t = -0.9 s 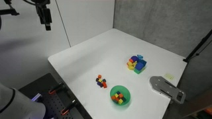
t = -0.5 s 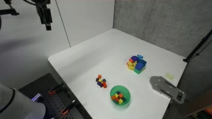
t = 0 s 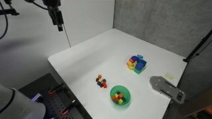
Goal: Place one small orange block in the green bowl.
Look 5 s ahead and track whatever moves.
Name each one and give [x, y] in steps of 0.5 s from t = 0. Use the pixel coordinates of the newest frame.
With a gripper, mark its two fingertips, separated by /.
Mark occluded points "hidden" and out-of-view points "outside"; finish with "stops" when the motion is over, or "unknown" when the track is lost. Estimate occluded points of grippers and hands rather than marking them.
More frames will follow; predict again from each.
small orange block: [100, 77] [100, 77] [100, 77] [100, 77] [100, 77] [100, 77] [100, 77] [100, 77] [99, 76] [102, 75] [109, 74]
gripper: [61, 31]/[56, 26] [79, 43]/[73, 37] [92, 56]/[86, 50] [94, 59]/[88, 53] [97, 64]/[91, 58] [102, 69]/[95, 64] [104, 74]/[97, 70] [103, 76]/[96, 72] [101, 78]/[96, 75] [102, 76]/[99, 74] [110, 74]/[108, 72]

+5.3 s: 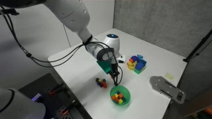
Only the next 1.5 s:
small orange block: [113, 77] [117, 95] stops
gripper: [114, 78]/[112, 76] [118, 91]/[116, 86] [109, 81]/[105, 72] [101, 62]/[96, 54]

